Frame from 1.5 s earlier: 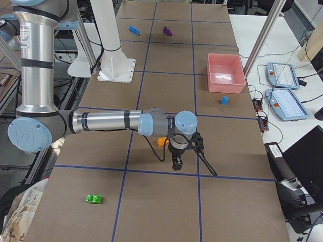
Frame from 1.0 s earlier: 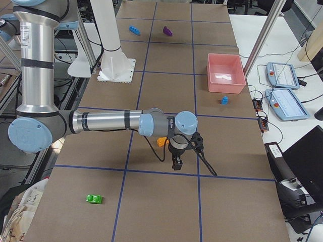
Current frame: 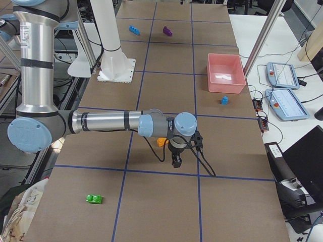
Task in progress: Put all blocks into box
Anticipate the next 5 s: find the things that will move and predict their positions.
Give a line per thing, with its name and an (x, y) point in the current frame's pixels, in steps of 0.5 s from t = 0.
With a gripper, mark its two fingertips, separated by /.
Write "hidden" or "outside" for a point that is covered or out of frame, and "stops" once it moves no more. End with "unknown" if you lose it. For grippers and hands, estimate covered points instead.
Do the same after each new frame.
green block: (94, 199) (94, 199) (94, 199) (94, 199) (94, 199) hidden hidden hidden (169, 146) (203, 105) (222, 80)
robot's left gripper: (183, 3)/(180, 7) (183, 9)/(180, 12) (183, 12)/(181, 15) (183, 12)/(181, 16) (183, 13)/(180, 17) (182, 14)/(180, 17) (176, 20)/(173, 22) (174, 21)/(169, 25) (173, 23)/(167, 27) (172, 27)/(165, 30) (169, 29)/(163, 32)
robot's right gripper: (171, 146)/(174, 163) (155, 155)/(157, 172) (123, 171)/(122, 189) (103, 186)/(100, 205) (96, 191)/(93, 210) (94, 190)/(91, 208) (99, 193)/(98, 199) (135, 171)/(134, 178) (183, 137)/(182, 143) (212, 95)/(212, 100) (225, 75)/(224, 79)

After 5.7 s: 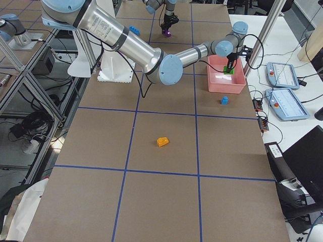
green block: (229, 71) hidden hidden hidden hidden (216, 80) stops
purple block: (167, 33) (184, 37) (201, 41) (218, 46) (220, 58) (223, 70) stops
orange block: (163, 142) (163, 142) (163, 142) (163, 142) (163, 142) (163, 142) (163, 141) (163, 140) (177, 124) (199, 102) (221, 79)
robot's left gripper: (166, 33)/(164, 34) (174, 35)/(172, 36) (192, 38)/(191, 40) (216, 45)/(216, 47) (225, 51)/(226, 54) (223, 48)/(224, 53) (217, 46)/(218, 51) (209, 44)/(210, 48) (186, 38)/(183, 42) (162, 36)/(157, 40) (151, 33)/(145, 37)
robot's right gripper: (227, 69)/(226, 73) (221, 69)/(219, 74) (222, 69)/(219, 79) (221, 91)/(219, 103) (199, 120)/(198, 134) (179, 134)/(179, 148) (164, 130)/(168, 143) (159, 136)/(162, 145) (165, 128)/(167, 133) (197, 95)/(198, 100) (222, 71)/(223, 75)

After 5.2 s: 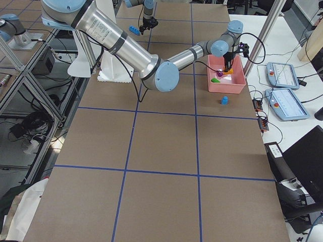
orange block: (228, 72) (226, 74) (224, 77) (224, 79) (224, 79) hidden hidden hidden hidden hidden hidden
long blue block: (134, 30) (134, 30) (134, 30) (135, 30) (143, 31) (173, 38) (203, 44) (219, 51) (221, 58) (224, 65) (224, 67)
small blue block: (225, 100) (225, 100) (225, 100) (225, 100) (225, 100) (225, 100) (225, 100) (225, 101) (225, 101) (225, 101) (229, 87)
robot's left gripper: (149, 31)/(142, 36) (141, 30)/(135, 35) (137, 31)/(131, 36) (136, 32)/(133, 34) (141, 31)/(139, 33) (170, 35)/(169, 36) (207, 39)/(206, 42) (226, 46)/(227, 48) (230, 51)/(230, 54) (232, 43)/(234, 49) (226, 30)/(225, 37)
robot's right gripper: (225, 69)/(225, 72) (222, 68)/(222, 72) (221, 67)/(221, 73) (221, 63)/(221, 72) (227, 63)/(227, 74) (227, 82)/(227, 93) (230, 93)/(229, 103) (229, 93)/(228, 103) (225, 95)/(224, 105) (226, 100)/(226, 105) (238, 87)/(238, 91)

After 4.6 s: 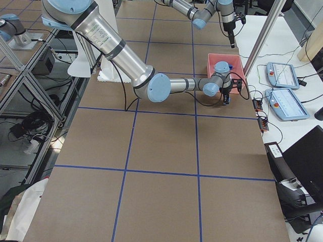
small blue block: (226, 101) (230, 83) (229, 72) (219, 73) (213, 74) stops
robot's left gripper: (232, 41)/(233, 47) (223, 25)/(221, 31) (212, 5)/(209, 11) outside/(195, 3) outside/(189, 2) outside/(187, 1) outside/(183, 1) outside/(181, 1) outside/(180, 1) stops
robot's right gripper: (228, 100)/(227, 104) (239, 81)/(239, 85) (229, 70)/(228, 73) (218, 67)/(217, 75) (209, 83)/(208, 94) (196, 120)/(197, 135) (180, 144)/(181, 161) (178, 144)/(179, 161) stops

